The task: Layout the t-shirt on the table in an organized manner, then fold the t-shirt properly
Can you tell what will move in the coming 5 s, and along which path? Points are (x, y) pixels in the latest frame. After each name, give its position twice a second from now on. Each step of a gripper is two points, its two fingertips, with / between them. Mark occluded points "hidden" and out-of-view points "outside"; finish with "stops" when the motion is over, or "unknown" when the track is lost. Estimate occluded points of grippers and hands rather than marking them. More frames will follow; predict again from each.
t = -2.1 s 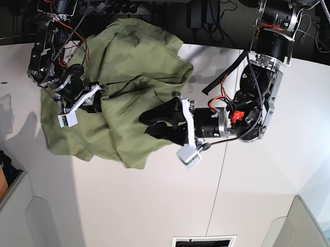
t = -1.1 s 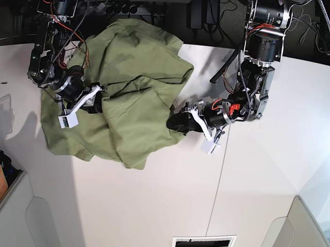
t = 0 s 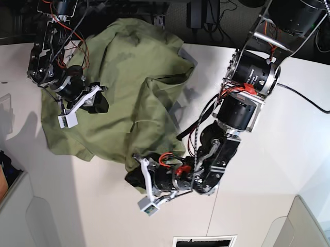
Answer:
olive green t-shirt: (119, 100) (120, 101) (120, 102) (119, 101) (118, 100) (106, 97) (91, 94) (91, 94) (91, 94) (91, 94) (94, 99)
robot's left gripper: (130, 184)/(126, 182) (155, 203)/(143, 193) (192, 120)/(182, 111) (194, 134)/(185, 129) (164, 146)/(155, 141) (85, 128)/(78, 119) (107, 150)/(99, 141) (115, 135)/(105, 126) (113, 143)/(104, 134) (102, 133)/(100, 131) (106, 171)/(105, 170)
robot's right gripper: (105, 116)/(97, 116) (104, 116)/(97, 116) (104, 116)/(97, 116) (106, 117)/(99, 116) (110, 116)/(103, 115) (108, 110)/(100, 110) (84, 104)/(77, 104) stops

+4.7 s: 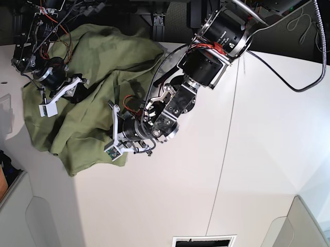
olive green t-shirt: (91, 94) (97, 101) (99, 104) (126, 112) (138, 113) (143, 112) (140, 117) (148, 123) (158, 127) (161, 123) (162, 120)
robot's left gripper: (103, 137)/(102, 136) (127, 176)/(125, 175) (137, 163)/(136, 162) (246, 181)/(245, 180) (265, 122)/(258, 118) (268, 162)/(260, 159) (229, 155)/(220, 151) (261, 145)/(253, 144) (252, 129)/(245, 129) (253, 163)/(245, 160) (248, 136)/(240, 133)
robot's right gripper: (86, 104)/(80, 104) (86, 104)/(80, 104) (86, 104)/(80, 104) (86, 104)/(80, 104) (86, 105)/(79, 104) (59, 114)/(59, 114) (60, 92)/(60, 92) (72, 130)/(71, 130) (71, 138)/(71, 138) (63, 124)/(63, 124) (66, 104)/(66, 104)

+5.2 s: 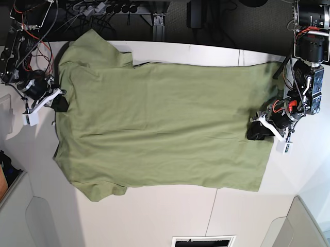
olive green t-shirt: (161, 118) (161, 117) (161, 116) (162, 116) (162, 117) (162, 117) (162, 117) (162, 119) (161, 125) (161, 140) (159, 142)
robot's left gripper: (247, 127)/(239, 125) (259, 127)/(249, 124) (275, 107)/(266, 103) (297, 78)/(289, 77) (293, 68)/(283, 66) (277, 65)/(268, 61) (278, 59)/(269, 55) (271, 60)/(270, 60) (283, 95)/(283, 95) (270, 119)/(269, 118) (276, 129)/(269, 126)
robot's right gripper: (64, 111)/(64, 111) (57, 124)/(57, 124) (46, 78)/(46, 78) (61, 64)/(52, 64) (79, 63)/(70, 64) (79, 63)/(70, 64) (79, 63)/(70, 64) (76, 62)/(75, 62) (65, 89)/(65, 89) (56, 125)/(56, 125) (59, 133)/(49, 133)

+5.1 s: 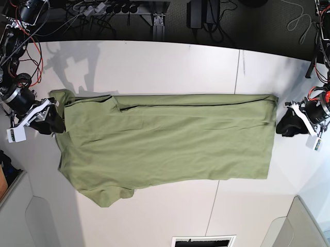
olive green t-shirt: (159, 142) (159, 132) (159, 122) (154, 109) (154, 109) (154, 109) (154, 109) (155, 102) (157, 90) (156, 83) (156, 82)
robot's left gripper: (281, 136)/(273, 132) (245, 117)/(237, 111) (243, 94)/(237, 87) (246, 90)/(239, 82) (267, 131)/(255, 121) (270, 155)/(259, 153) (261, 160)/(250, 159) (268, 159)/(267, 159) (281, 124)/(280, 123) (282, 113)/(273, 108) (288, 106)/(279, 104)
robot's right gripper: (59, 135)/(48, 135) (70, 115)/(70, 115) (74, 83)/(74, 83) (62, 70)/(61, 70) (51, 110)/(41, 111) (45, 156)/(34, 151) (67, 151)/(55, 147) (66, 147)/(65, 147) (51, 112)/(51, 112) (58, 96)/(45, 100) (45, 109)/(32, 112)

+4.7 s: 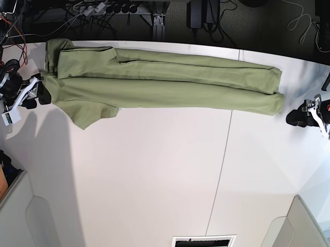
olive green t-shirt: (156, 82) (156, 82) (155, 81) (157, 81) (162, 84) (142, 81) (137, 81) (139, 81) (140, 82) (141, 82) (142, 80)
robot's left gripper: (294, 124)/(286, 122) (279, 104)/(271, 104) (271, 91)/(263, 90) (271, 96)/(269, 95) (266, 129)/(265, 127) (194, 96)/(193, 93) (176, 104)/(165, 91) (170, 117)/(157, 100) (207, 98)/(194, 84) (197, 82)/(184, 69) (187, 67)/(175, 53)
robot's right gripper: (48, 107)/(36, 110) (46, 106)/(33, 109) (46, 105)/(33, 108) (46, 106)/(33, 108) (48, 105)/(35, 108) (61, 104)/(49, 105) (61, 104)/(49, 105) (41, 104)/(26, 103) (64, 78)/(49, 77) (77, 79)/(62, 79) (88, 81)/(80, 80)

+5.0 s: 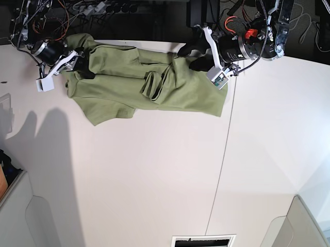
olive green t-shirt: (142, 80) (137, 91) (152, 98) (159, 92) (167, 86) (171, 83) (170, 83) (171, 85) (178, 91) (189, 93) (193, 92)
robot's left gripper: (187, 67)/(175, 53) (211, 95)/(197, 81) (227, 93)/(215, 87) (223, 93)/(211, 87) (242, 98)/(231, 92) (262, 111)/(252, 105) (191, 68)/(188, 62) (187, 58)/(184, 55) (205, 98)/(202, 94) (204, 123)/(201, 120) (204, 133)/(201, 129)
robot's right gripper: (88, 81)/(80, 80) (60, 103)/(58, 103) (136, 117)/(134, 118) (193, 82)/(178, 96) (205, 106)/(189, 122) (188, 143)/(184, 146) (159, 153)/(159, 153) (163, 141)/(163, 141) (158, 124)/(158, 124) (168, 94)/(168, 94) (171, 102)/(171, 102)

